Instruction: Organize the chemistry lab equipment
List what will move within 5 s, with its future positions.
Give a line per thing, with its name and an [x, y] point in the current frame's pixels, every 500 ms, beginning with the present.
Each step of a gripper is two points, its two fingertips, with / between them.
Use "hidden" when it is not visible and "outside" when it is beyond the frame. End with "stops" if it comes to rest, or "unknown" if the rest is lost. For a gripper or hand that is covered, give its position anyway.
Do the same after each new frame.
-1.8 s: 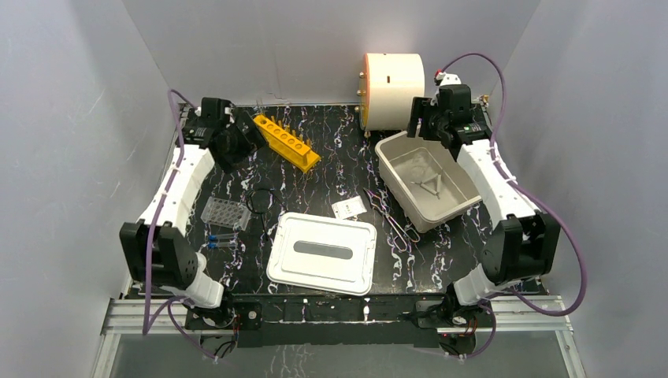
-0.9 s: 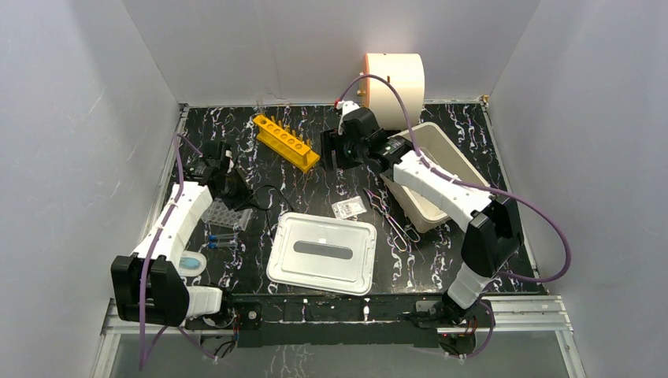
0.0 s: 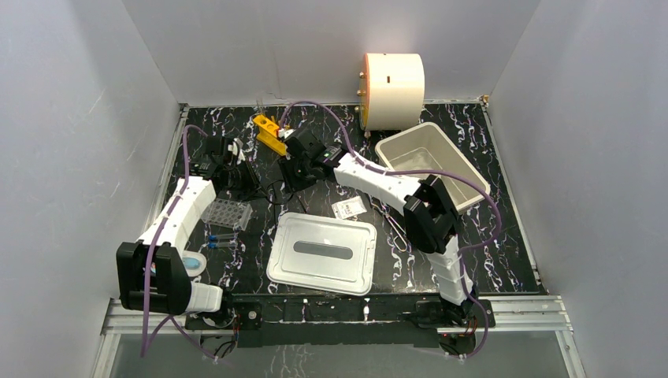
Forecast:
black wire ring tripod: [282, 194] [282, 190] [283, 186] [321, 137] [397, 122] [439, 159] [430, 171] [429, 181] stops
robot's left gripper: [266, 195]/[268, 194] [264, 191]/[268, 188] [252, 166]/[267, 159] [245, 154]/[262, 147] [253, 159]/[270, 151] [259, 163]/[275, 155] stops
robot's right gripper: [287, 191]/[294, 188] [287, 182]/[291, 181] [290, 175]/[290, 175] [341, 120]/[342, 120] [425, 120]/[426, 120] [454, 167]/[454, 167] [440, 182]/[441, 182] [444, 180]/[445, 181] [439, 185]/[440, 186] [434, 185]/[446, 189] [435, 153]/[454, 159]

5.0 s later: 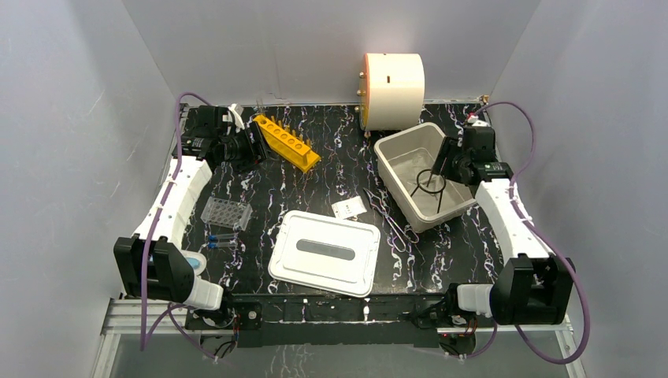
metal crucible tongs: [391, 219] [391, 219] [391, 219] [391, 219] [391, 219] [391, 218] [383, 210] [371, 199] [360, 191] [356, 182] [352, 174]
robot's left gripper: [261, 166]/[277, 158] [259, 172]/[281, 161] [259, 177]/[282, 163] [259, 181]/[282, 167] [259, 182]/[282, 168] [259, 182]/[282, 168] [261, 182]/[284, 168] [298, 186]/[316, 175] [342, 184]/[358, 181] [360, 183]/[365, 183] [363, 178]/[364, 178]
robot's right gripper: [435, 168]/[453, 174] [405, 139]/[426, 140] [346, 182]/[365, 175] [364, 195]/[380, 188] [365, 193]/[372, 189] [370, 190]/[370, 190] [367, 182]/[368, 182] [361, 167]/[362, 166] [359, 155]/[360, 155] [357, 153]/[358, 153] [360, 142]/[378, 143]

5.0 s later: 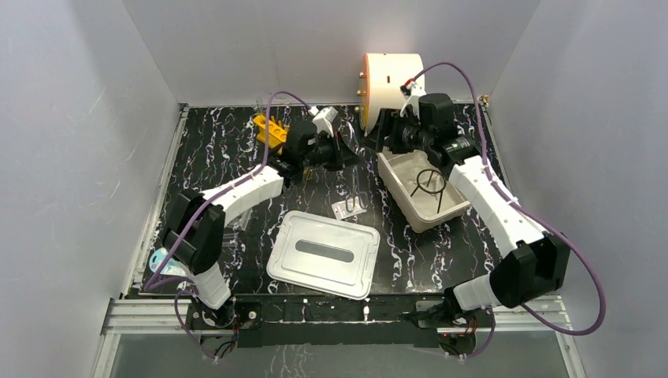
metal crucible tongs: [352, 173] [358, 163] [364, 155] [369, 151] [405, 157] [426, 172] [430, 180] [434, 182] [439, 183] [437, 183] [434, 182]
robot's left gripper: [361, 160]/[362, 160] [364, 141]/[365, 140] [361, 145]/[362, 144] [351, 139]/[363, 131] [335, 143]/[349, 136] [330, 166]/[344, 158] [328, 171]/[343, 162] stops
robot's right gripper: [362, 142]/[382, 142] [355, 161]/[371, 161] [352, 163]/[354, 163] [369, 156]/[372, 156] [415, 134]/[417, 134] [447, 146]/[449, 145] [451, 158]/[454, 156] [450, 171]/[452, 170] [450, 178]/[453, 177] [448, 174]/[457, 171] [451, 162]/[458, 160]

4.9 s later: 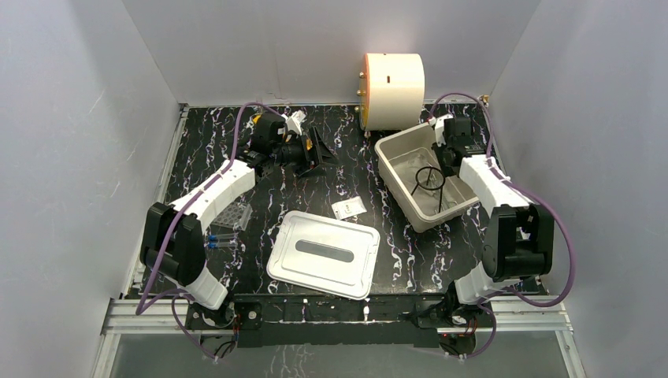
small white packet: [349, 208] [349, 208] [349, 208] [349, 208] [349, 208] [347, 207] [345, 195] [364, 163] [410, 147] [405, 166] [406, 170]
robot's left gripper: [326, 173]/[341, 164] [312, 178]/[333, 169] [279, 184]/[306, 173] [274, 198]/[299, 184] [274, 196]/[299, 182] [275, 196]/[299, 183] [276, 196]/[300, 182] [280, 196]/[304, 183] [281, 197]/[304, 183] [279, 199]/[303, 186] [273, 205]/[298, 192]
robot's right gripper: [450, 170]/[458, 168] [441, 136]/[452, 135] [351, 159]/[367, 153] [343, 197]/[358, 193] [342, 208]/[358, 204] [348, 206]/[349, 205] [348, 194]/[348, 194] [385, 133]/[386, 133] [417, 155]/[418, 155] [404, 162]/[415, 160] [381, 145]/[396, 142]

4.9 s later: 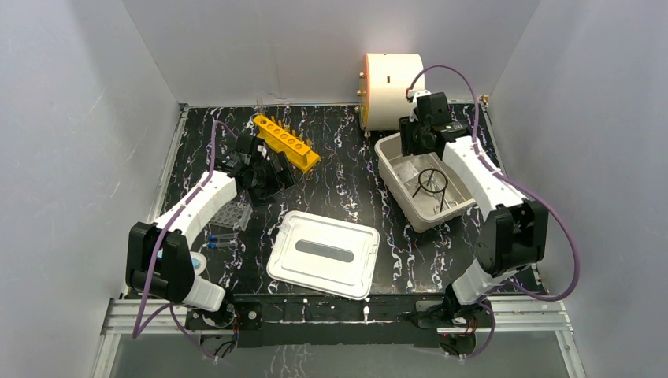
white rectangular bin lid: [324, 254] [324, 254] [324, 254] [323, 253] [322, 249] [322, 244] [324, 221] [325, 203] [328, 186] [332, 170] [337, 155]
robot's left gripper: [276, 201]/[300, 188] [268, 207]/[293, 193] [255, 205]/[280, 187] [257, 206]/[282, 188] [257, 206]/[280, 188] [253, 195]/[277, 176] [261, 203]/[284, 183] [288, 205]/[304, 187] [305, 193]/[308, 187] [307, 185]/[308, 183] [331, 163]/[332, 160]
robot's right gripper: [403, 150]/[417, 148] [340, 165]/[355, 158] [330, 221]/[341, 210] [330, 222]/[336, 216] [332, 218]/[333, 217] [342, 213]/[342, 212] [352, 193]/[352, 193] [356, 182]/[357, 182] [357, 169]/[358, 169] [351, 163]/[364, 162] [378, 131]/[396, 133]

